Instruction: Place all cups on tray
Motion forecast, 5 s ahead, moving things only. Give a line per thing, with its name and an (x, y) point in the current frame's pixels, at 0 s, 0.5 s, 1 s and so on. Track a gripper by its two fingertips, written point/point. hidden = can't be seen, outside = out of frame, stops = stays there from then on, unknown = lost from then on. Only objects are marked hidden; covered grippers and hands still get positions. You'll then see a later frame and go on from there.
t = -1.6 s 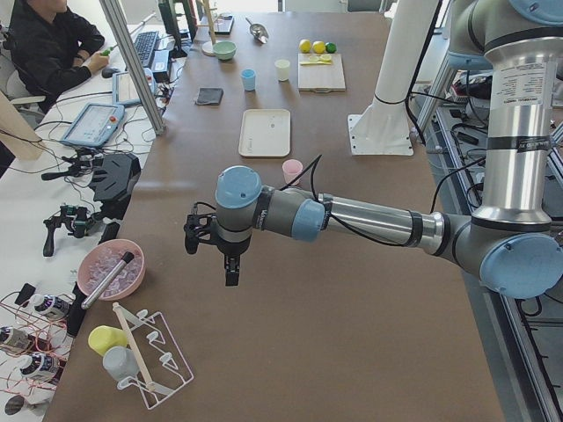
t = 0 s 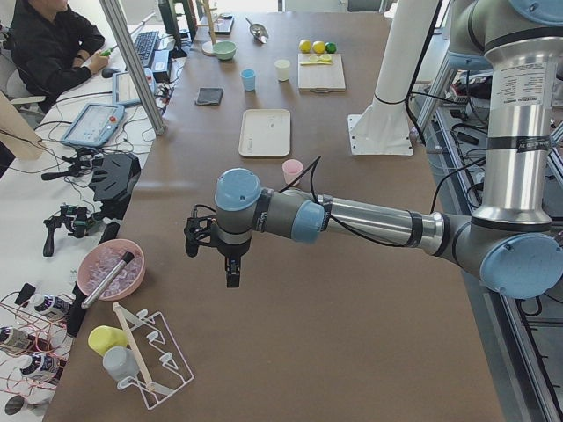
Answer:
robot's left gripper: (231, 283)/(231, 252) (231, 284)/(231, 253) (231, 284)/(231, 253) (232, 283)/(231, 252) (232, 281)/(232, 251) (233, 280)/(234, 250) (233, 279)/(234, 249) (229, 261)/(234, 233) (218, 246)/(229, 221) (211, 246)/(223, 222) (208, 250)/(219, 226)
robot's right gripper: (281, 3)/outside (281, 3)/outside (281, 3)/outside (281, 3)/outside (280, 4)/outside (281, 4)/outside (280, 4)/outside (279, 3)/outside (273, 8)/(273, 1) (266, 33)/(268, 26) (273, 51)/(275, 44)

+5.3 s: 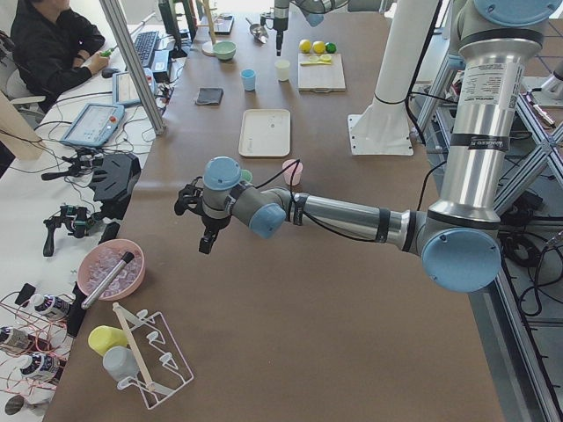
cream cup: (282, 69) (282, 69) (282, 69) (283, 71) (276, 75) (267, 79) (267, 92) (270, 104) (272, 107) (275, 110) (275, 111)
robot's right gripper: (278, 58)/(280, 50) (282, 64)/(283, 56) (282, 67)/(283, 60) (283, 67)/(283, 67) (274, 60)/(274, 60) (264, 67)/(264, 66) (266, 91)/(266, 91) (272, 103)/(272, 103) (274, 106)/(274, 105) (275, 107)/(275, 106) (271, 108)/(273, 102)

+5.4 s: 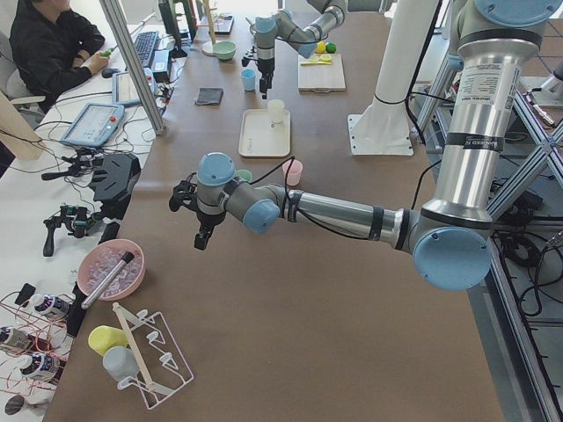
green cup: (244, 183) (244, 183) hidden hidden hidden (244, 183) (244, 183) (244, 183) (245, 176) (248, 156) (252, 136)
robot's left gripper: (203, 246)/(214, 222) (200, 243)/(212, 219) (198, 235)/(209, 211) (212, 209)/(219, 187) (225, 200)/(231, 179) (233, 193)/(240, 175) (236, 194)/(241, 181) (236, 193)/(239, 184) (237, 188)/(237, 188) (229, 164)/(229, 164) (242, 132)/(242, 132)
robot's right gripper: (263, 100)/(268, 90) (247, 75)/(251, 66) (245, 65)/(248, 55) (244, 61)/(247, 52) stops

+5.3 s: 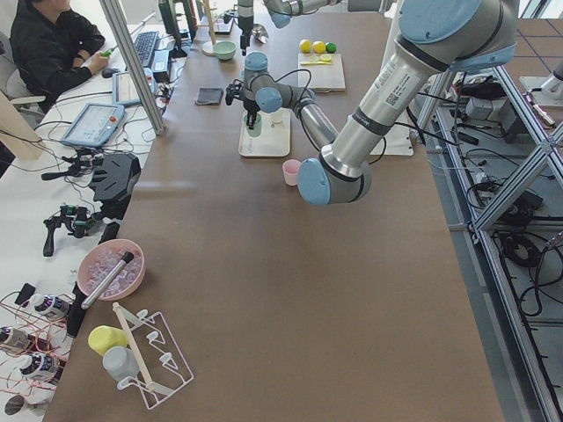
green cup: (253, 126) (252, 130) (251, 134) stops
robot's left gripper: (251, 130)/(251, 130) (250, 139)/(250, 138) (249, 141)/(249, 141) (247, 144)/(249, 138) (238, 137)/(242, 120) (231, 133)/(237, 116) (229, 132)/(235, 115) (225, 132)/(232, 116) (219, 137)/(227, 121) (218, 145)/(226, 128) (216, 148)/(223, 130)
robot's right gripper: (244, 56)/(248, 48) (244, 56)/(247, 47) (244, 56)/(247, 47) (244, 56)/(247, 47) (246, 60)/(249, 51) (249, 75)/(251, 65) (250, 78)/(252, 72) (248, 74)/(248, 74) (240, 74)/(240, 74) (248, 94)/(248, 94) (252, 106)/(252, 106)

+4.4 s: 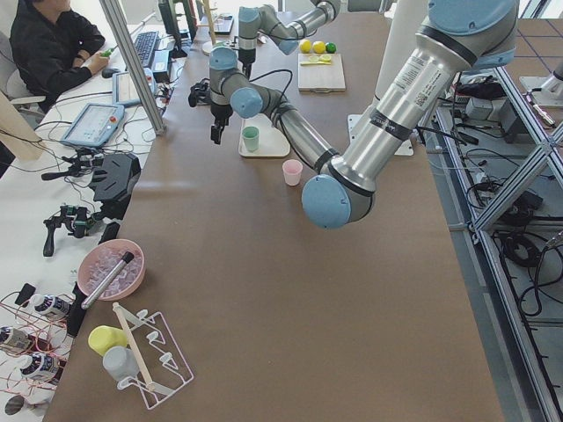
pink cup: (292, 172) (292, 172) (292, 172) (292, 172) (292, 172) (292, 172) (292, 172) (292, 172) (291, 169) (287, 157) (283, 146)
robot's left gripper: (218, 144)/(225, 127) (216, 148)/(224, 130) (214, 149)/(222, 131) (217, 150)/(224, 132) (242, 157)/(246, 139) (268, 171)/(272, 154) (281, 179)/(284, 161) (286, 184)/(289, 167) (286, 182)/(288, 170) (286, 173)/(287, 173) (280, 151)/(280, 150)
robot's right gripper: (245, 90)/(246, 90) (252, 105)/(252, 105) (251, 108)/(251, 107) (244, 105)/(248, 97) (233, 81)/(237, 73) (232, 62)/(236, 55) (232, 57)/(237, 51) stops

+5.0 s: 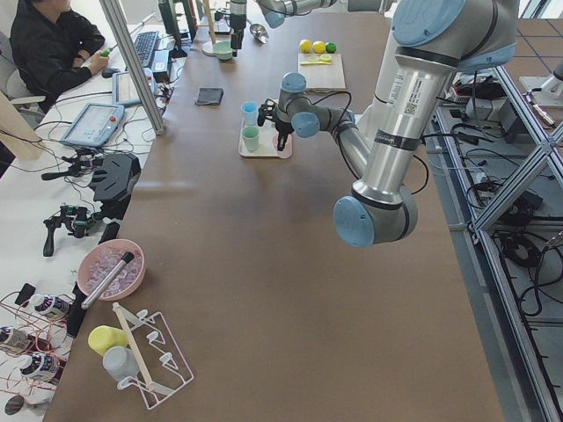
pink cup: (283, 146) (279, 141) (275, 136) stops
robot's left gripper: (280, 152)/(280, 152) (274, 137)/(274, 136) (271, 140)/(271, 140) (272, 141)/(273, 137) (262, 141)/(267, 127) (242, 142)/(251, 126) (220, 166)/(229, 149) (201, 200)/(211, 181) (200, 248)/(210, 222) (216, 280)/(224, 250) (231, 298)/(236, 267)
robot's right gripper: (235, 58)/(239, 51) (235, 58)/(239, 51) (236, 57)/(240, 50) (236, 57)/(241, 49) (235, 54)/(240, 47) (243, 42)/(248, 34) (258, 22)/(260, 14) (264, 13)/(265, 6) stops

